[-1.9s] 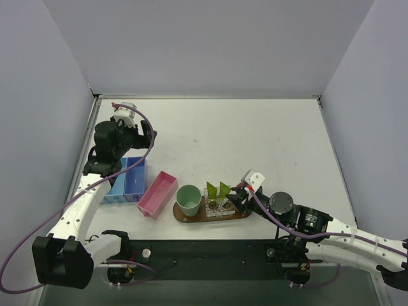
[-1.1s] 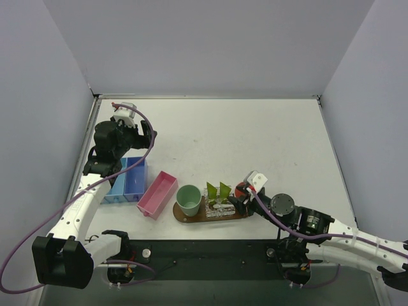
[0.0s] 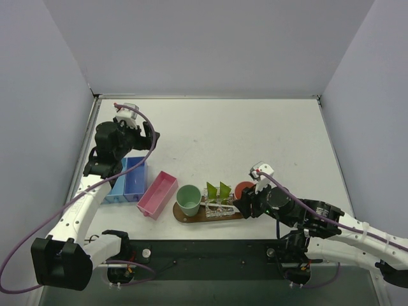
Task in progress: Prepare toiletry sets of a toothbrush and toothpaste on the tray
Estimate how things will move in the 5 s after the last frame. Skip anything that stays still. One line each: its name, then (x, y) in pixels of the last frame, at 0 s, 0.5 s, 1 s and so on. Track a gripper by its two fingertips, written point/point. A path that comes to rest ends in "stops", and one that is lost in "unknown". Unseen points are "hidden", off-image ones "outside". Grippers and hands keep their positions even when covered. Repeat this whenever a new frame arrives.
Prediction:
pink toothbrush: hidden (101, 187) (101, 187) hidden hidden hidden hidden hidden hidden hidden (116, 158)
robot's left gripper: (141, 130)/(159, 133) (107, 154)/(124, 147) (78, 179)/(90, 169) (90, 199)/(98, 188) (94, 200)/(100, 190) (97, 203)/(102, 195) (98, 200)/(101, 195) (97, 195)/(99, 191) (93, 186)/(96, 183) (96, 179)/(100, 176) (110, 164)/(114, 162)
robot's right gripper: (233, 202)/(243, 195) (237, 168)/(248, 163) (246, 148)/(256, 146) (248, 149)/(257, 147) (252, 148)/(261, 147) (252, 150)/(261, 149) (252, 151)/(261, 150) (251, 152)/(261, 151) (254, 153)/(263, 151) (254, 152)/(264, 151) (257, 154)/(267, 152)

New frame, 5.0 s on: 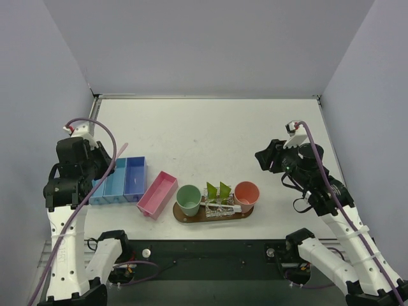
pink toothbrush: (116, 158) (142, 151) (177, 146) (198, 160) (194, 184) (195, 201) (196, 202) (198, 202) (199, 202) (201, 203) (202, 203)
robot's left gripper: (109, 164)/(114, 162) (129, 159)/(133, 158) (169, 148)/(173, 149) (183, 168)/(187, 172) (171, 186)/(174, 190) (174, 203)/(176, 207) (179, 200)/(182, 204) (181, 200)/(184, 204) (183, 200)/(185, 204) (184, 201)/(187, 205) (187, 204)/(190, 208)
robot's right gripper: (257, 153)/(267, 152) (257, 154)/(267, 153) (258, 152)/(268, 151) (263, 150)/(274, 149) (268, 148)/(280, 148) (270, 148)/(281, 147) (271, 147)/(282, 147) (271, 148)/(283, 147) (272, 148)/(284, 148) stops

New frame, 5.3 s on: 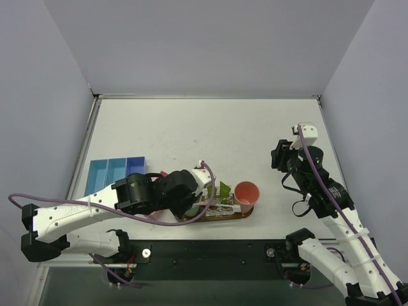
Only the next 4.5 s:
robot's left gripper: (187, 203)/(190, 206) (188, 204)/(191, 207) (189, 205)/(192, 209) (191, 203)/(194, 207) (192, 202)/(196, 207) (186, 194)/(200, 209) (188, 184)/(205, 202) (172, 158)/(193, 168) (131, 144)/(155, 145) (125, 143)/(150, 144)
robot's right gripper: (273, 152)/(285, 151) (273, 152)/(284, 152) (273, 153)/(285, 152) (273, 153)/(285, 153) (273, 153)/(285, 153) (272, 153)/(286, 153) (271, 153)/(288, 153) (272, 153)/(292, 153) (277, 155)/(298, 154) (277, 156)/(297, 155)

